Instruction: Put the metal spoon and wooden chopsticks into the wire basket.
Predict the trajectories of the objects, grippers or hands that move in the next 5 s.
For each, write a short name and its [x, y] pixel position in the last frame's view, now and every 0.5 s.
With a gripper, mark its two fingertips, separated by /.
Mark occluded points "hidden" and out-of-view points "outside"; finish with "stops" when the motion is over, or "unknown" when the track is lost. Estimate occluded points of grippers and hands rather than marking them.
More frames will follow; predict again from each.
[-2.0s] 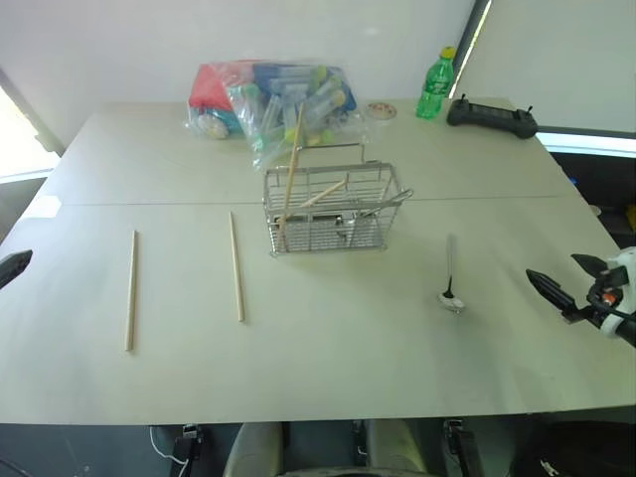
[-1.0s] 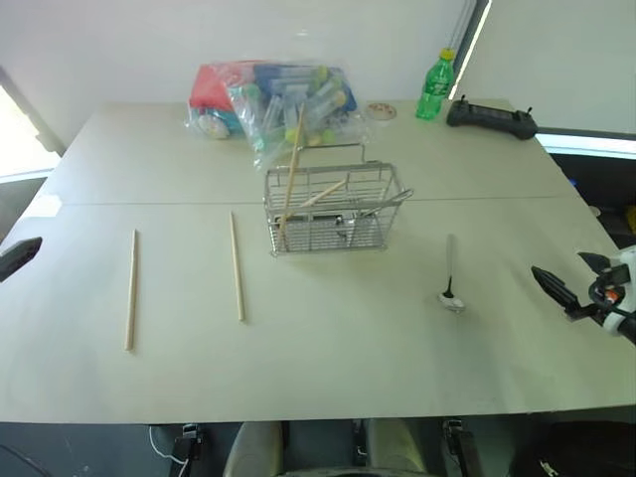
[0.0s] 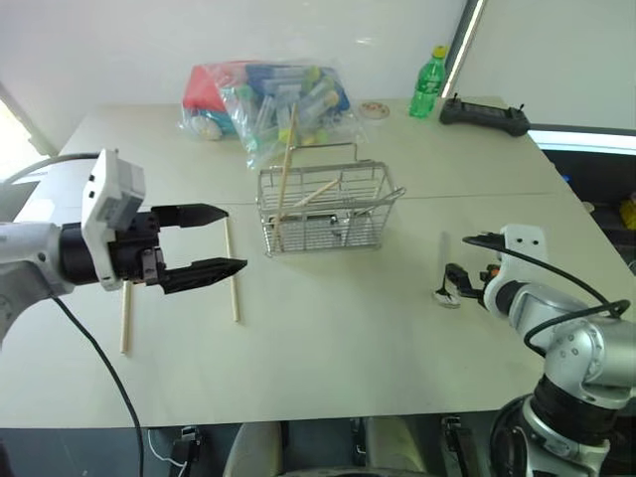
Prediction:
metal spoon: [444, 274] [443, 273] [441, 273] [442, 275] [437, 275] [435, 275] [429, 273] [428, 272] [418, 249] [389, 190] [359, 131]
wooden chopstick: [126, 293] [125, 294] [123, 294] [124, 294] [120, 296] [118, 296] [112, 297] stops
wooden chopstick: [231, 267] [230, 268] [228, 268] [229, 268] [226, 268] [224, 269] stops
left gripper: [247, 262]/[229, 214] [258, 260]/[238, 213] [264, 267]/[245, 216] [269, 277]/[253, 225] [273, 292]/[261, 235] [275, 286]/[263, 230] [276, 278]/[263, 221] [281, 266]/[266, 210] [284, 250]/[269, 195] [285, 231]/[267, 176] [285, 211]/[266, 158]
right gripper: [447, 268]/[455, 266] [424, 275]/[430, 270] [420, 270]/[427, 265] [418, 263]/[426, 258] [410, 280]/[417, 274] [420, 286]/[427, 278] [422, 293]/[431, 286] [422, 296]/[434, 293] [412, 276]/[424, 274] [383, 223]/[394, 220] [353, 170]/[363, 166]

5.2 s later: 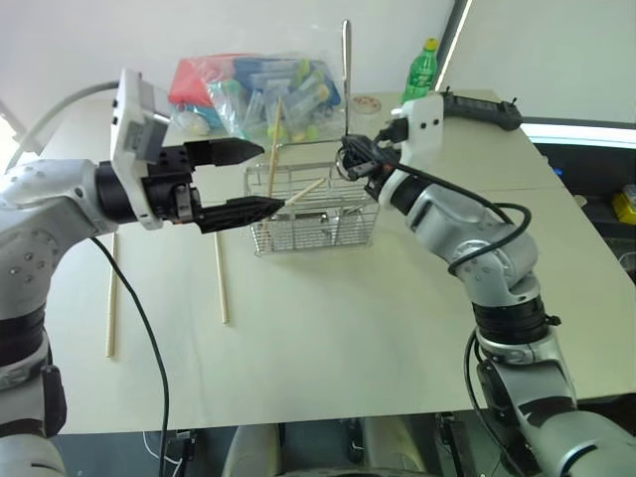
metal spoon: [348, 107] [355, 145] [361, 184] [357, 182] [366, 184] [368, 184] stops
wooden chopstick: [112, 295] [114, 295] [116, 294] [113, 296] [118, 291] [121, 290] [126, 289] [125, 137] [217, 55] [279, 101] [277, 156]
left gripper: [285, 203]/[265, 150] [280, 193]/[259, 141] [253, 182]/[227, 135] [136, 161]/[90, 142] [135, 223]/[119, 216] [146, 235]/[121, 231] [146, 238]/[129, 236] outside [280, 0]/[272, 0] [295, 0]/[275, 0] [319, 0]/[278, 0]
right gripper: [342, 149]/[351, 144] [372, 106]/[402, 100] [406, 90]/[450, 75] [421, 214]/[426, 159] [409, 192]/[425, 144] [411, 212]/[428, 162] [412, 222]/[427, 171] [412, 227]/[428, 179] [411, 230]/[430, 186] [411, 224]/[434, 182] [414, 214]/[439, 175]

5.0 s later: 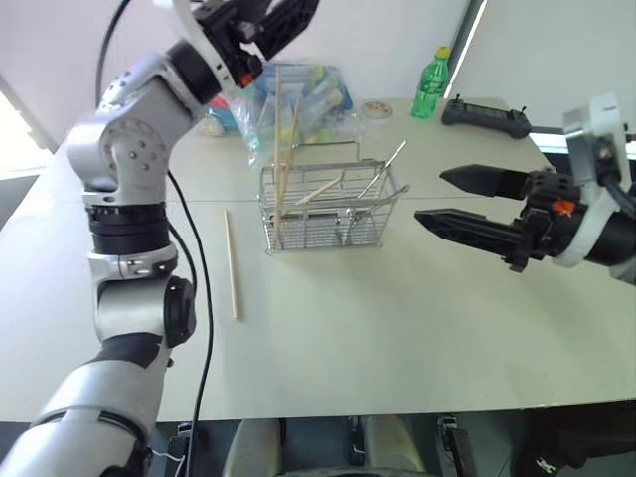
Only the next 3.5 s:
wooden chopstick: [277, 156] [274, 169] [272, 169] [273, 169] [273, 169] [276, 169] [283, 169] [283, 169]
wooden chopstick: [231, 263] [232, 263] [230, 263] [233, 263] [223, 238] [211, 124] [250, 45] [293, 101]
left gripper: [319, 0]/[278, 0] outside [222, 198]/[198, 191] [239, 227]/[222, 223] [218, 203]/[211, 202] [195, 173]/[188, 171] outside [299, 13]/[292, 9]
right gripper: [414, 214]/[439, 175] [404, 223]/[428, 185] [394, 229]/[417, 191] [396, 244]/[419, 206] [402, 267]/[423, 226] [404, 277]/[424, 236] stops

